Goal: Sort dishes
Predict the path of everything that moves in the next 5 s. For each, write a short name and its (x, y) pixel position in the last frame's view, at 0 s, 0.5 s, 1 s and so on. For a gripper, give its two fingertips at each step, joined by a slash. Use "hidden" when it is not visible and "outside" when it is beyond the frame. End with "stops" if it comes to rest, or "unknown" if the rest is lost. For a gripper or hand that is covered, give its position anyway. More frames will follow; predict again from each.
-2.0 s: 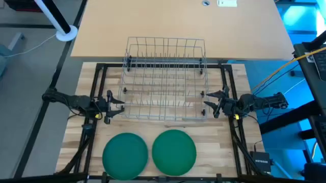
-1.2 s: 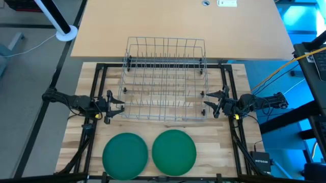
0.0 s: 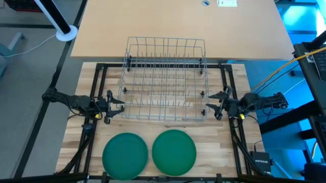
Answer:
robot's right gripper: (207, 106)/(209, 98) (213, 109)/(216, 101) (209, 100)/(211, 91) (195, 113)/(193, 105) (182, 128)/(178, 121) (174, 138)/(170, 130) (172, 146)/(169, 139) (178, 145)/(179, 137) (191, 147)/(195, 141) stops

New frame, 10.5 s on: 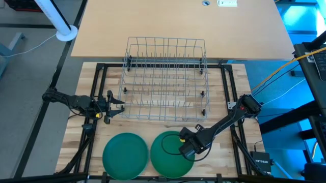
green plate: (173, 154) (171, 154) (169, 154) (168, 153) (168, 153) (167, 153) stops
robot's left gripper: (125, 104)/(125, 111) (125, 103)/(125, 110) (125, 107)/(123, 113) (124, 107)/(121, 113) (119, 115)/(113, 121) (128, 129)/(123, 136) (133, 141)/(131, 147) (138, 147)/(137, 153) (143, 148)/(143, 153) (147, 146)/(147, 151) (150, 147)/(150, 151)
robot's right gripper: (189, 140)/(189, 140) (186, 138)/(186, 138) (184, 136)/(184, 136) (181, 134)/(181, 134) (181, 134)/(181, 134) (181, 135)/(181, 135) (180, 135)/(180, 135) stops

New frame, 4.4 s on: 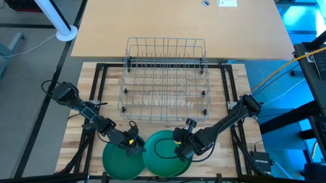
green plate: (166, 154) (165, 154) (164, 153) (164, 153) (164, 156) (163, 158) (161, 150) (160, 125) (159, 100) (152, 53) (161, 42)
teal plate: (125, 156) (125, 156) (124, 155) (121, 148) stops
robot's left gripper: (146, 147)/(146, 151) (150, 146)/(150, 151) (148, 146)/(148, 147) (148, 145)/(148, 146) (149, 147)/(149, 147) (149, 148)/(149, 148) (148, 148)/(148, 149) (148, 138)/(148, 138) (140, 92)/(140, 92) (127, 53)/(127, 53) (142, 45)/(142, 45)
robot's right gripper: (178, 134)/(178, 134) (177, 135)/(177, 135) (177, 135)/(177, 135) (176, 137)/(177, 135) (173, 136)/(174, 134) (172, 138)/(172, 136) (163, 134)/(163, 132) (171, 106)/(172, 104) (196, 70)/(197, 68) (213, 47)/(214, 45) (213, 50)/(214, 48)

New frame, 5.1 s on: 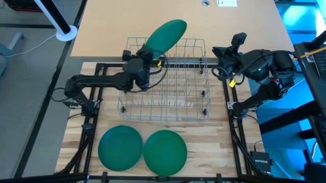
green plate: (163, 41) (160, 34) (157, 33) (154, 35) (150, 37) (142, 37) (130, 38) (127, 41) (132, 42) (135, 43) (137, 42)
robot's left gripper: (145, 43)/(145, 43) (144, 34)/(144, 34) (142, 32)/(142, 32) (140, 35)/(140, 35) (137, 35)/(137, 35) (132, 35)/(132, 35) (111, 33)/(111, 33) (115, 50)/(115, 50) (116, 48)/(116, 48) (122, 49)/(122, 49) (122, 49)/(123, 49)
robot's right gripper: (213, 50)/(214, 47) (221, 48)/(222, 46) (225, 48)/(226, 46) (224, 52)/(224, 50) (223, 53)/(224, 51) (229, 50)/(230, 48) (229, 55)/(229, 53) (220, 58)/(221, 56) stops

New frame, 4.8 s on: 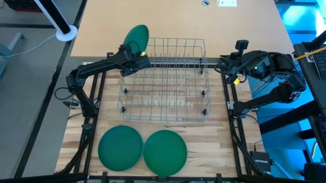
green plate: (135, 43) (140, 42) (140, 40) (139, 40) (140, 41) (143, 42) (145, 44) stops
robot's left gripper: (122, 49)/(122, 49) (126, 48)/(126, 48) (125, 45)/(125, 45) (125, 45)/(125, 45) (127, 45)/(128, 45) (131, 46)/(131, 46) (134, 49)/(134, 49) (134, 49)/(134, 49) (134, 49)/(134, 49) (133, 49)/(134, 49) (136, 51)/(136, 51)
robot's right gripper: (220, 58)/(221, 56) (220, 58)/(221, 56) (220, 58)/(221, 56) (220, 58)/(221, 56) (220, 58)/(221, 56) (221, 59)/(221, 57) (220, 61)/(221, 59) (215, 78)/(215, 76) (219, 88)/(220, 87) (210, 94)/(210, 92) (208, 94)/(209, 92)

